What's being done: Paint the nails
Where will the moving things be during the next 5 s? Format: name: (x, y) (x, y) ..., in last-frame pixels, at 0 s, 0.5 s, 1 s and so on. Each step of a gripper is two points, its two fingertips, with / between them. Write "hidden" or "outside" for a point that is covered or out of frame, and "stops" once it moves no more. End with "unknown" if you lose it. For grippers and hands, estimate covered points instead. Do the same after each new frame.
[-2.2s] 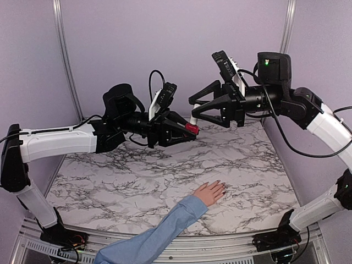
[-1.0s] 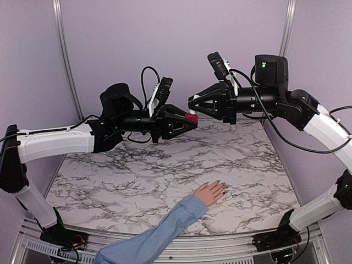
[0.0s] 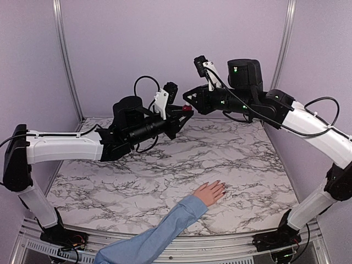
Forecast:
red nail polish bottle: (186, 109) (186, 108) (185, 106) (184, 108) (184, 117) (186, 126) (187, 124) (187, 119) (189, 112) (194, 111) hidden
white nail polish brush cap: (189, 99) (188, 96) (187, 94) (186, 95) (187, 102) (190, 111) (190, 109) (190, 105) (192, 99) (196, 99) hidden
robot's left gripper: (188, 110)/(191, 112) (190, 109)/(194, 111) (190, 109)/(193, 111) (187, 107)/(189, 109) (190, 121)/(189, 124) (192, 131)/(189, 133) (193, 129)/(190, 132) (193, 122)/(192, 125) (194, 113)/(195, 116) (196, 111)/(199, 113) (195, 111)/(199, 113)
robot's right gripper: (184, 97)/(187, 96) (189, 97)/(192, 96) (187, 96)/(195, 94) (187, 93)/(201, 85) (191, 113)/(192, 98) (189, 118)/(187, 108) (188, 113)/(188, 110) (188, 108)/(188, 105) (187, 100)/(188, 98) (190, 99)/(193, 98) (194, 100)/(197, 99)

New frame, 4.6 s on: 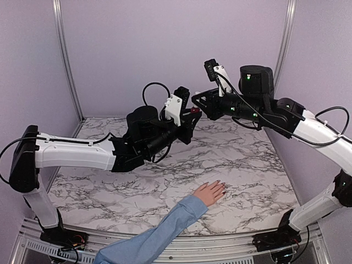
red nail polish bottle: (195, 112) hidden hidden (188, 116) (190, 124) (193, 130) (194, 122) (194, 114) (194, 109) (195, 113) (191, 119)
white nail polish brush cap: (197, 100) hidden (195, 103) (190, 102) (194, 110) (196, 116) (196, 108) (196, 101) (196, 97) hidden hidden
robot's left gripper: (196, 112)/(200, 114) (194, 111)/(199, 113) (191, 114)/(195, 117) (194, 118)/(194, 122) (199, 133)/(197, 136) (198, 135)/(196, 138) (199, 124)/(198, 128) (198, 115)/(199, 118) (197, 109)/(200, 111) (196, 112)/(201, 115) (194, 114)/(198, 117)
robot's right gripper: (192, 100)/(195, 99) (193, 99)/(197, 99) (182, 107)/(194, 103) (187, 114)/(191, 101) (186, 120)/(184, 112) (184, 118)/(183, 115) (184, 109)/(185, 106) (184, 99)/(186, 98) (186, 94)/(188, 93) (191, 99)/(194, 99) (187, 100)/(194, 99)

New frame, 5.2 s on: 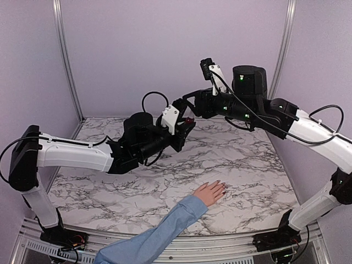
red nail polish bottle: (189, 122) (186, 124) (190, 128) (191, 131) (192, 127) (194, 122) (194, 118) (195, 114) (197, 113) (197, 116) (196, 121)
white nail polish brush cap: hidden (189, 111) (194, 113) (195, 116) (196, 113) (196, 108) (196, 104) (197, 102) (200, 101) (200, 104) (199, 109)
robot's left gripper: (190, 121)/(193, 123) (191, 125)/(191, 128) (196, 131)/(194, 134) (196, 134)/(194, 137) (197, 131)/(195, 133) (198, 123)/(198, 126) (197, 118)/(198, 120) (196, 114)/(199, 116) (198, 111)/(202, 113) (197, 117)/(201, 120) (195, 119)/(198, 122)
robot's right gripper: (184, 98)/(196, 95) (186, 106)/(191, 96) (184, 117)/(183, 108) (184, 115)/(183, 112) (184, 112)/(184, 110) (185, 105)/(186, 103) (185, 100)/(186, 98) (186, 98)/(189, 96) (192, 95)/(195, 95) (187, 102)/(195, 100) (191, 99)/(199, 93)

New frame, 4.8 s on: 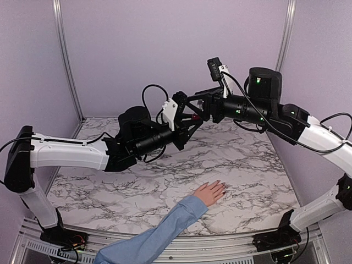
red nail polish bottle: (196, 118) (195, 125) (195, 132) (194, 136) (195, 133) (195, 131) (196, 131) (196, 129) (197, 123) (195, 118) (195, 114)
white nail polish brush cap: (199, 107) (198, 113) (198, 119) (198, 122) (198, 119) (198, 117) (199, 117) (199, 115) (200, 110) (198, 105) hidden
robot's left gripper: (198, 118)/(201, 121) (198, 132)/(198, 135) (199, 136)/(198, 139) (200, 139)/(198, 142) (200, 134)/(199, 137) (201, 134)/(199, 137) (201, 134)/(199, 137) (201, 131)/(200, 134) (201, 124)/(201, 127) (199, 118)/(201, 120) (195, 114)/(198, 116)
robot's right gripper: (186, 100)/(196, 95) (191, 111)/(192, 103) (188, 112)/(187, 106) (189, 117)/(187, 109) (187, 130)/(185, 121) (187, 130)/(185, 120) (187, 120)/(186, 116) (187, 117)/(187, 115) (187, 110)/(188, 108) (188, 105)/(189, 103) (187, 102)/(190, 101)

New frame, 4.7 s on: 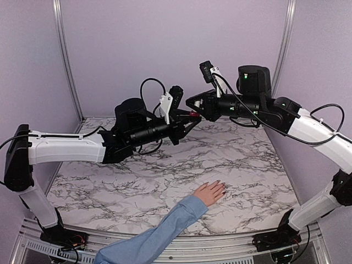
red nail polish bottle: (194, 116) (196, 114) (191, 113) (185, 115) (191, 123) (194, 126) (195, 124) (196, 121) (195, 120) (195, 119) (192, 119)
white nail polish brush cap: (197, 103) hidden hidden (187, 103) (193, 110) (196, 112) (197, 110) (198, 108) (198, 107) (198, 107) (195, 107)
robot's left gripper: (196, 115)/(199, 118) (196, 111)/(200, 113) (196, 112)/(199, 115) (187, 114)/(190, 117) (197, 127)/(197, 130) (199, 125)/(198, 128) (200, 127)/(199, 130) (200, 123)/(200, 126) (200, 117)/(201, 120) (199, 113)/(203, 116) (193, 118)/(196, 121)
robot's right gripper: (187, 103)/(189, 102) (190, 100)/(193, 99) (191, 100)/(193, 100) (185, 100)/(194, 95) (187, 107)/(189, 99) (186, 113)/(187, 105) (187, 111)/(187, 109) (187, 108)/(188, 106) (188, 102)/(190, 101) (191, 100)/(193, 99) (190, 103)/(196, 101)

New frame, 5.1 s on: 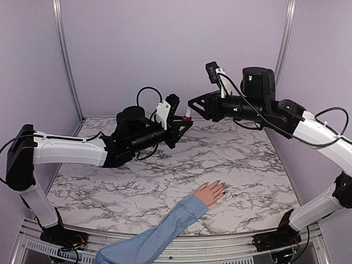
red nail polish bottle: (186, 120) (189, 125) (191, 129) (192, 129) (194, 126) (209, 134) (217, 152) (214, 157) (211, 159) stops
white nail polish brush cap: (189, 109) (192, 114) (195, 118) (195, 118) (198, 115) (212, 125) (219, 144) (216, 148) (213, 151) stops
robot's left gripper: (189, 121)/(192, 123) (193, 128)/(196, 131) (194, 129)/(196, 132) (194, 129)/(196, 132) (188, 122)/(196, 134) (165, 117)/(180, 129) (149, 117)/(167, 123) (148, 117)/(166, 122) (148, 118)/(167, 123) (147, 117)/(166, 122) (139, 116)/(158, 118)
robot's right gripper: (189, 103)/(197, 101) (185, 112)/(192, 108) (186, 115)/(189, 113) (187, 115)/(189, 113) (189, 113)/(191, 111) (208, 121)/(210, 120) (216, 142)/(219, 141) (212, 146)/(215, 145) (210, 148)/(213, 148) (206, 150)/(216, 146) (203, 129)/(221, 124)

